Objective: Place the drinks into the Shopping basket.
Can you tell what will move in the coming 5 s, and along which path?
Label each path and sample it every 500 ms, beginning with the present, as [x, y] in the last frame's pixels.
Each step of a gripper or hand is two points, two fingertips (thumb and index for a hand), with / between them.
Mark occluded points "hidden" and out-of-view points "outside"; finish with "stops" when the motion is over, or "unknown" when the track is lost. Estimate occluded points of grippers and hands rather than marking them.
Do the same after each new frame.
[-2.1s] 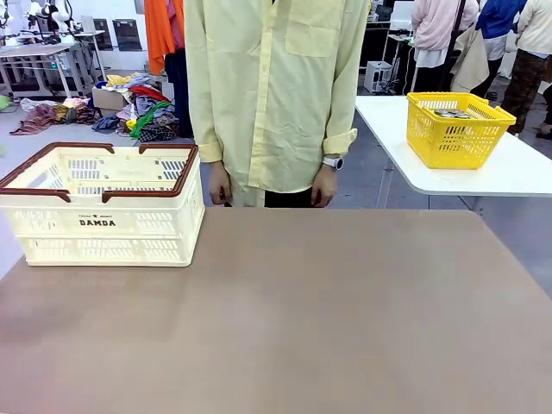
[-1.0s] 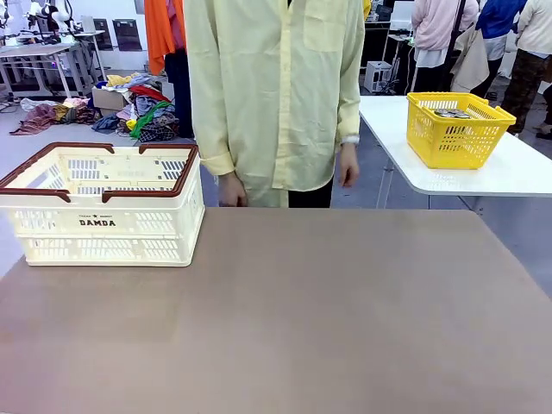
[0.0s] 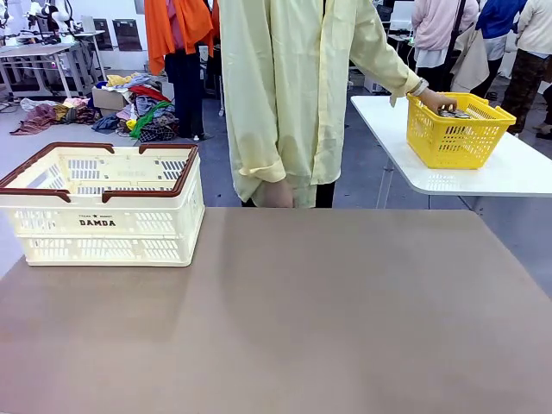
green and white soda can: [439, 128] [442, 74] [327, 199] [179, 297] stops
hand on the left: [292, 208]/[285, 218] [279, 204]/[272, 213] [236, 204]/[229, 210] outside [224, 196]/[221, 200] [237, 202]/[233, 206] [239, 205]/[234, 210] [239, 205]/[234, 210] [237, 204]/[231, 208] [227, 201]/[223, 206] [226, 204]/[221, 208]
hand on the right: [440, 112]/[454, 108] [443, 72]/[458, 57] [323, 177]/[337, 187] [167, 287]/[182, 294] [284, 197]/[291, 204] [334, 199]/[339, 203] [339, 206]/[346, 210] [339, 202]/[345, 206] [334, 197]/[339, 201] [321, 203]/[327, 207] [320, 204]/[327, 208]
robot's left gripper: outside outside outside outside outside outside [102, 168]/[66, 193] [121, 181]/[84, 202] [146, 200]/[109, 221] [192, 260]/[148, 273] [199, 272]/[153, 280]

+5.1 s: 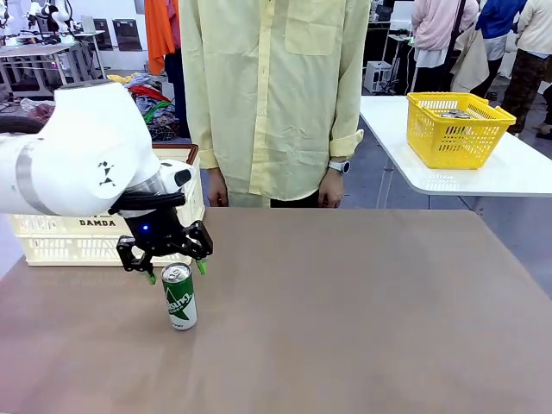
green and white soda can: [179, 297] [179, 297] [179, 297] [179, 297] [171, 245] [138, 128] [118, 134] [121, 169] [127, 194] [131, 207] [135, 223]
hand on the left: [226, 204]/[221, 209] [226, 205]/[220, 210] [224, 205]/[219, 210] [223, 205]/[216, 210] [221, 204]/[215, 208] [221, 204]/[214, 208] [222, 205]/[216, 209] [223, 205]/[216, 209] [224, 205]/[218, 209] [232, 205]/[226, 210] [250, 205]/[242, 212]
hand on the right: [320, 204]/[327, 208] [318, 205]/[325, 208] [316, 205]/[323, 209] [315, 205]/[322, 209] [312, 205]/[318, 209] [310, 205]/[317, 209] [313, 205]/[319, 209] [314, 206]/[321, 209] [316, 206]/[323, 209] [323, 204]/[329, 208] [335, 201]/[338, 204]
robot's left gripper: [202, 272]/[157, 280] [201, 283]/[155, 288] [200, 292]/[162, 295] [195, 292]/[167, 294] [192, 248]/[164, 251] [152, 111]/[122, 115] [130, 130]/[104, 135] [133, 173]/[109, 178] [140, 193]/[118, 197] [143, 203]/[120, 205] [144, 203]/[112, 205]

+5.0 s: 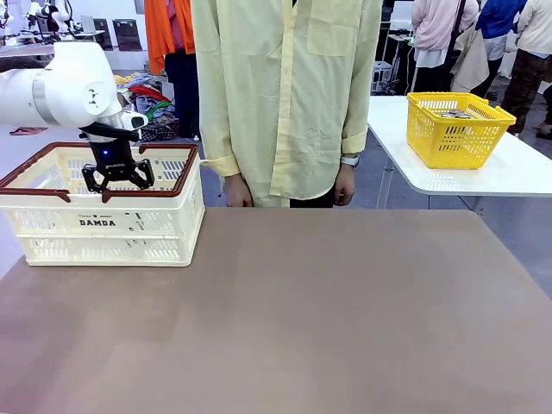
blue drink can: [452, 128] [452, 128] [452, 128] [452, 128] [452, 128] [452, 128] [447, 88] [442, 48] [350, 190] [225, 287] [236, 308]
hand on the left: [250, 205]/[242, 212] [244, 204]/[238, 210] [269, 205]/[263, 214] [305, 205]/[298, 215] [304, 203]/[298, 212] [285, 203]/[279, 210] [291, 204]/[284, 213] [297, 205]/[289, 215] [236, 204]/[230, 210] outside outside
hand on the right: [335, 201]/[338, 204] [332, 204]/[338, 208] [339, 189]/[344, 193] [352, 155]/[358, 158] [395, 128]/[409, 129] [445, 115]/[466, 113] [440, 77]/[462, 81] [436, 40]/[458, 50] [335, 191]/[362, 205] [209, 285]/[231, 316] [222, 300]/[256, 326]
robot's left gripper: [144, 203]/[112, 205] [148, 183]/[111, 188] [136, 128]/[94, 146] [17, 168]/[14, 215] outside outside stops

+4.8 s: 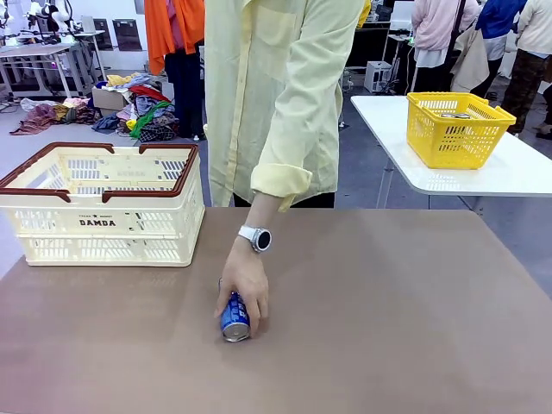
blue drink can: [445, 132] [445, 132] [445, 132] [445, 132] [445, 132] [447, 130] [454, 122] [461, 114] [451, 129] [376, 234] [311, 323]
hand on the left: outside outside [235, 200]/[231, 204] [244, 205]/[239, 210] [248, 207]/[243, 213] [257, 205]/[250, 211] [256, 205]/[249, 212] [256, 205]/[249, 212] [255, 205]/[248, 212] outside outside
hand on the right: [216, 316]/[253, 336] [229, 276]/[260, 310] [329, 196]/[337, 200] [343, 205]/[349, 209] [351, 205]/[357, 209] [357, 188]/[364, 191] [392, 154]/[406, 156] [426, 120]/[449, 121] [439, 112]/[467, 116] [364, 209]/[386, 228] [300, 291]/[317, 323]
robot's left gripper: outside outside outside [95, 173]/[71, 226] [237, 278]/[188, 306] [249, 297]/[202, 310] [251, 301]/[202, 312] [251, 297]/[207, 303] [259, 309]/[217, 316] [261, 276]/[220, 286] [112, 233]/[82, 259]

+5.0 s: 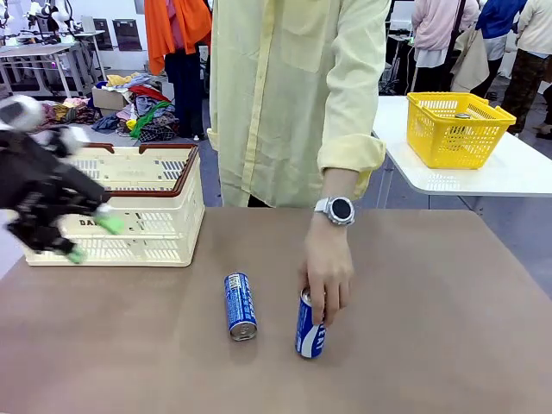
blue drink can: [240, 306] [240, 306] [240, 306] [240, 306] [240, 306] [240, 306] [237, 307] [234, 300] [217, 250] [171, 144] [165, 141]
hand on the left: outside [223, 195]/[221, 198] [243, 204]/[239, 209] outside [239, 205]/[234, 210] [241, 205]/[236, 210] outside outside outside [232, 203]/[227, 208] [230, 200]/[225, 204]
hand on the right: [300, 291]/[317, 323] [331, 216]/[348, 225] [358, 199]/[364, 203] [343, 205]/[350, 209] [337, 206]/[344, 210] [338, 200]/[343, 204] [324, 202]/[331, 205] [324, 201]/[330, 204] [325, 198]/[330, 202] [327, 203]/[333, 206] [329, 204]/[336, 207]
robot's left gripper: [112, 233]/[82, 259] [36, 231]/[34, 263] [146, 255]/[119, 280] [252, 290]/[208, 299] [255, 303]/[212, 308] [259, 315]/[217, 321] [257, 321]/[227, 325] [247, 322]/[232, 324] [240, 275]/[224, 276] [189, 155]/[172, 157] [196, 161]/[178, 162]

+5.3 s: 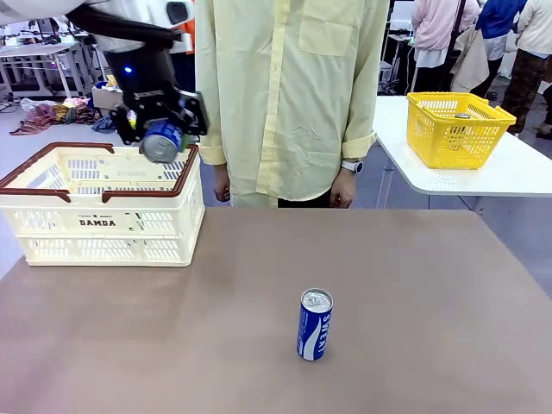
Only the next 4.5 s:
blue drink can: [162, 140] [104, 128] [89, 153] [85, 187] [81, 222] [91, 233] [100, 238] stops
robot's left gripper: [188, 158]/[171, 160] [123, 139]/[110, 140] [90, 175]/[78, 174] [80, 208]/[68, 208] [87, 219]/[74, 218] [92, 218]/[68, 217] [95, 200]/[56, 199] [95, 130]/[53, 135] [118, 112]/[96, 142] [68, 185]/[64, 222]

